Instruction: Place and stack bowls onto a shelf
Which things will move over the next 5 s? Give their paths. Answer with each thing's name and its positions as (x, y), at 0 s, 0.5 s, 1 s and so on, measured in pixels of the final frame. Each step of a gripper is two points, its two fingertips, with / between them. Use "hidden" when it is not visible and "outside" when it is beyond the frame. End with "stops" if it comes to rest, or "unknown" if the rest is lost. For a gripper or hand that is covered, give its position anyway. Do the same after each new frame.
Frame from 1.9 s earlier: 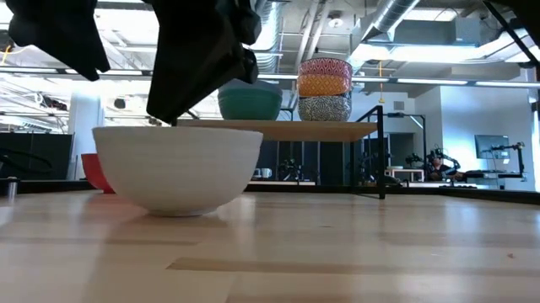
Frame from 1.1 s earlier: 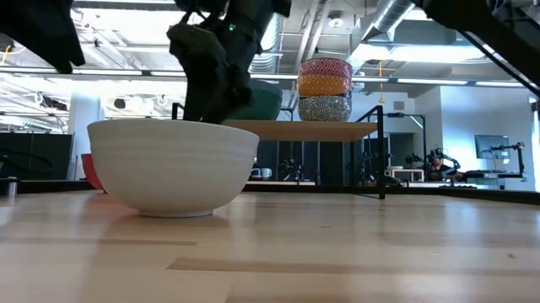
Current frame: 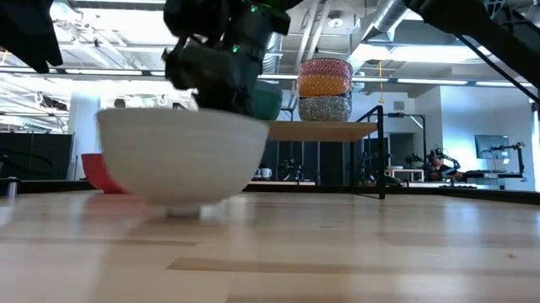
white bowl: (181, 157) (215, 70) (237, 40) (248, 61) (253, 80) (252, 91) (252, 93) (252, 93) (252, 93) (252, 92) (252, 88)
robot's left gripper: (46, 70)/(58, 66) (49, 70)/(63, 64) (56, 81)/(76, 76) (72, 95)/(95, 90) (93, 99)/(116, 94) (95, 99)/(118, 93) (90, 99)/(114, 94) (91, 101)/(114, 98) stops
robot's right gripper: (199, 173)/(199, 173) (225, 71)/(225, 71) (265, 53)/(265, 53) (270, 78)/(270, 78) (264, 88)/(265, 89) (260, 81)/(265, 85) (251, 65)/(255, 71) (253, 81)/(256, 86) (256, 53)/(258, 59) (257, 75)/(257, 78) (259, 76)/(259, 79)

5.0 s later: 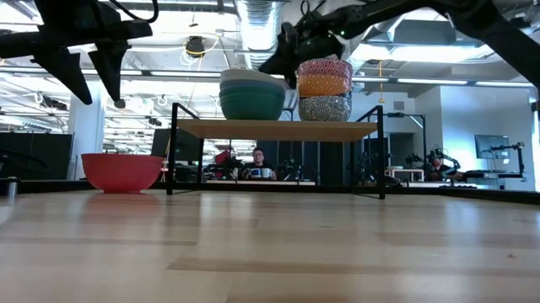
red bowl: (121, 173) (121, 173) (121, 173) (121, 173) (121, 173) (120, 173) (118, 173) (115, 169) (105, 151) (96, 132) (94, 148)
robot's left gripper: (92, 102)/(115, 100) (109, 83)/(129, 80) (106, 69)/(119, 63) (85, 86)/(90, 78) (89, 125)/(91, 123) (120, 132)/(125, 128) (111, 161)/(118, 161) (112, 163)/(112, 163) (93, 145)/(93, 145) (79, 83)/(79, 83) (8, 122)/(8, 122)
robot's right gripper: (259, 74)/(259, 76) (250, 25)/(250, 28) outside (222, 20)/(224, 28) (255, 45)/(260, 54) (275, 124)/(292, 146) (271, 128)/(287, 147) (272, 129)/(288, 149) (278, 123)/(292, 145) (272, 99)/(286, 121) (245, 79)/(256, 97)

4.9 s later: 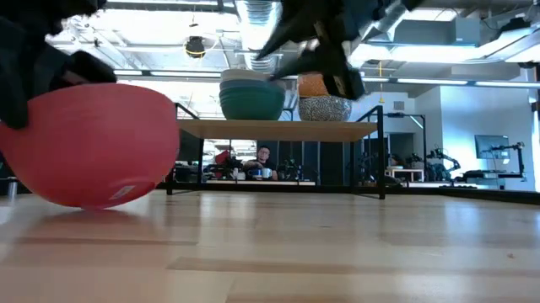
red bowl: (89, 146) (113, 156) (101, 157) (113, 163) (138, 160) (171, 151) (206, 90) (240, 44) (256, 48) (257, 64) (250, 74)
robot's left gripper: (13, 128)/(13, 128) (44, 102)/(14, 94) (116, 21)/outside (97, 41)/(97, 27) (100, 39)/(101, 26) (109, 37)/(115, 23) (113, 26)/(121, 13) (125, 40)/(137, 34) (174, 55)/(187, 50) (222, 34)/(233, 26) (224, 32)/(235, 25)
robot's right gripper: (253, 79)/(265, 100) (219, 99)/(233, 118) (181, 126)/(200, 146) (173, 153)/(192, 168) (184, 159)/(201, 171) (205, 190)/(215, 195) (229, 161)/(229, 162) (258, 53)/(259, 54) (282, 78)/(283, 78) (274, 70)/(275, 71) (261, 82)/(267, 88)

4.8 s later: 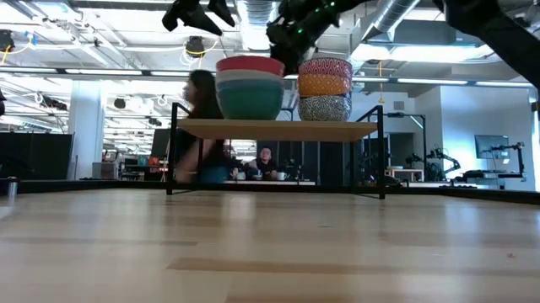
robot's left gripper: (222, 33)/(233, 26) (221, 38)/(231, 31) outside outside outside outside (150, 27)/(150, 27) (145, 38)/(145, 38) (135, 48)/(135, 48) (131, 69)/(131, 69) (134, 79)/(134, 79)
robot's right gripper: (265, 80)/(268, 83) (267, 65)/(274, 73) outside outside outside outside outside (425, 18)/(425, 18) (442, 42)/(442, 42) (442, 44)/(441, 45) (441, 57)/(440, 58)

